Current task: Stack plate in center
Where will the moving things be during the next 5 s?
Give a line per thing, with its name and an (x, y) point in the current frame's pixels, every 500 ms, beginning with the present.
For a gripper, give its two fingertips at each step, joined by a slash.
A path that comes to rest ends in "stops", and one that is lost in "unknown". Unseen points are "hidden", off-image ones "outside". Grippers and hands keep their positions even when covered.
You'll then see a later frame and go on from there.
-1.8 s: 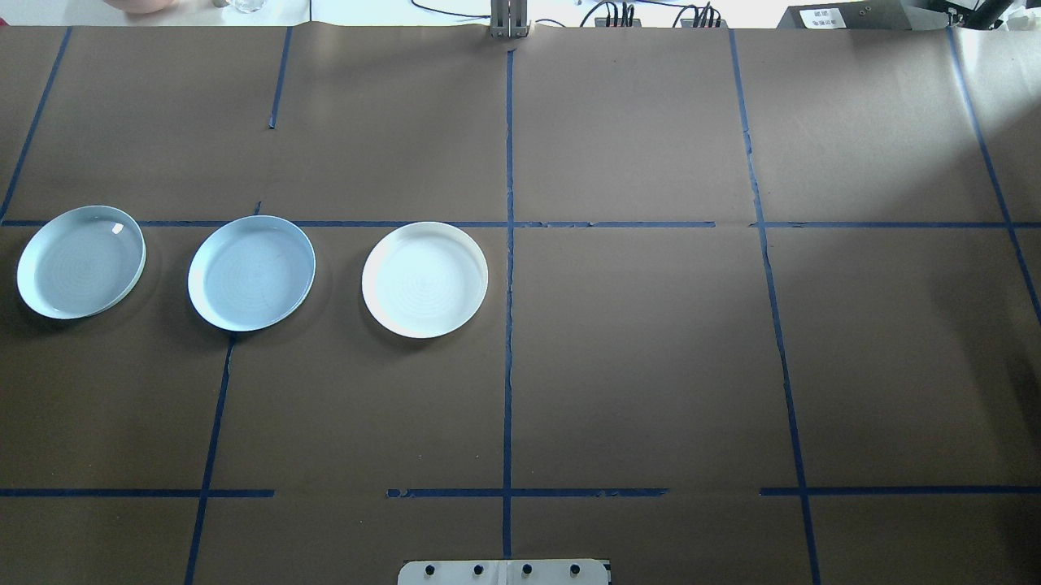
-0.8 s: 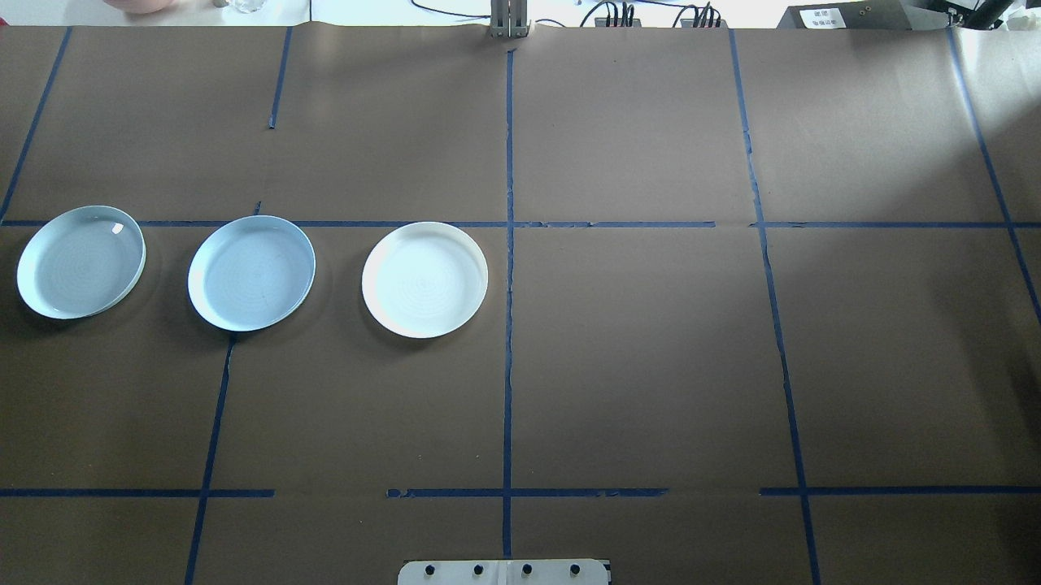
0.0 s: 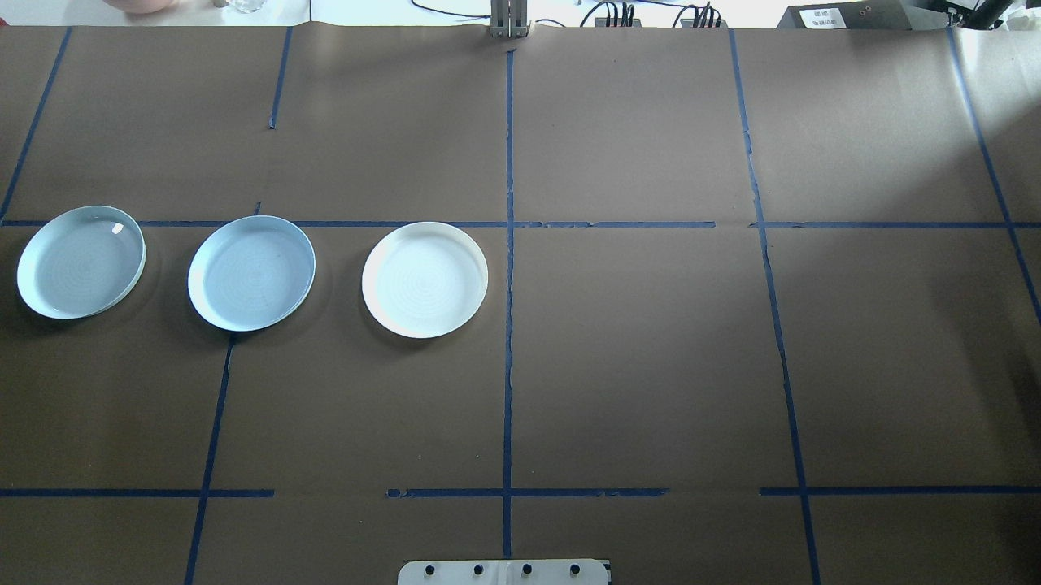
light blue plate: (81, 262) (81, 262) (81, 262) (81, 262) (81, 262) (88, 258) (104, 252) (121, 246) (177, 247) (220, 249) (240, 253)
gripper: outside outside (44, 232)/(3, 242) (53, 242)/(12, 250) (52, 252)/(19, 256) (47, 252)/(33, 256) (58, 244)/(52, 248) (77, 236)/(71, 241) (130, 240)/(123, 243) (171, 247)/(164, 250) (190, 254)/(183, 257)

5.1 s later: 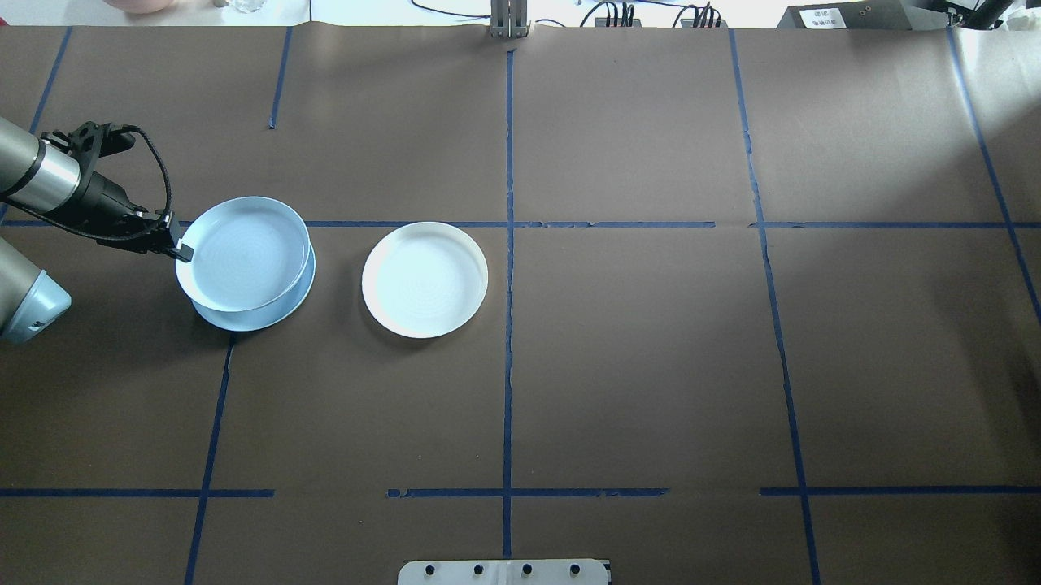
white plate: (425, 280) (425, 280) (425, 280) (425, 280) (425, 280) (425, 280) (425, 280) (425, 280) (425, 280) (430, 277) (412, 245)
gripper: (192, 255)/(185, 258) (198, 262)/(191, 265) (199, 266)/(193, 269) (209, 260)/(184, 268) (250, 251)/(200, 267) (328, 250)/(277, 270) (384, 258)/(333, 280) (398, 279)/(352, 297) (392, 287)/(365, 298) (383, 289)/(374, 295) (359, 260)/(352, 265)

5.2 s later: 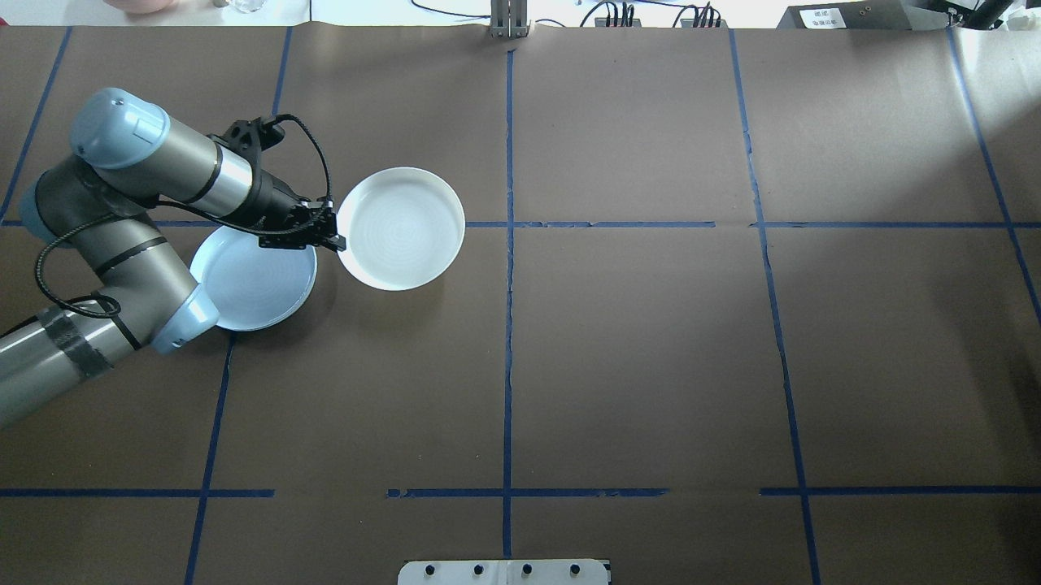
white plate: (400, 228) (296, 216) (253, 231) (248, 244) (241, 252) (244, 256) (252, 271) stops
gripper: (346, 244)/(340, 249) (239, 224)/(233, 228) (196, 234)/(190, 239) (191, 245)/(185, 249) (184, 250)/(177, 254) (185, 252)/(179, 255) (193, 248)/(161, 254) (159, 228)/(122, 232) outside outside outside

